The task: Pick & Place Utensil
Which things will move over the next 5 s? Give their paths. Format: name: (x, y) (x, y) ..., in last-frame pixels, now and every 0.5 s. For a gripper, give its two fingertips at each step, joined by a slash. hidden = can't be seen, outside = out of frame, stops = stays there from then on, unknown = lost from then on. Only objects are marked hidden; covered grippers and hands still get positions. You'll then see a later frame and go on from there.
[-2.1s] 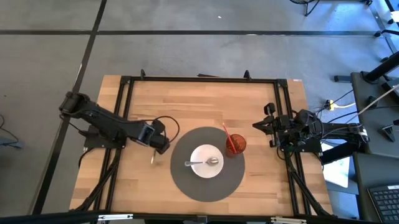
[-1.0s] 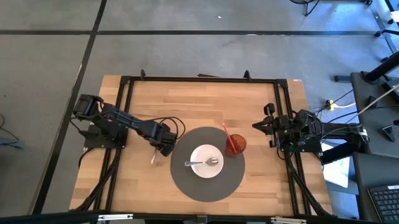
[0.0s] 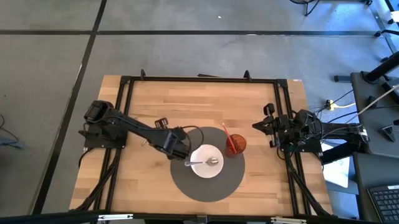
metal fork: (152, 132) (152, 133) (152, 133) (152, 133) (152, 133) (152, 133) (154, 131) (160, 126) (170, 128) (183, 134) (196, 141)
robot's left gripper: (171, 135)/(171, 135) (158, 128)/(158, 128) (158, 125)/(158, 125) (154, 126)/(157, 130) (155, 123)/(159, 128) (155, 125)/(158, 130) (157, 128)/(157, 129) (164, 123)/(164, 124) (179, 124)/(179, 124) (198, 135)/(198, 135) (203, 146)/(202, 146)

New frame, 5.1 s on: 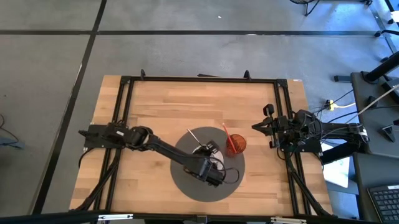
metal fork: (199, 142) (199, 146) (200, 144) (199, 159) stops
robot's left gripper: (204, 147)/(204, 147) (204, 151)/(203, 152) (205, 150)/(204, 151) (205, 148)/(205, 148) (189, 135)/(189, 135) (166, 132)/(166, 132) (155, 133)/(155, 133) (160, 130)/(160, 130) (154, 126)/(154, 126) (157, 134)/(157, 134) (158, 133)/(158, 133)

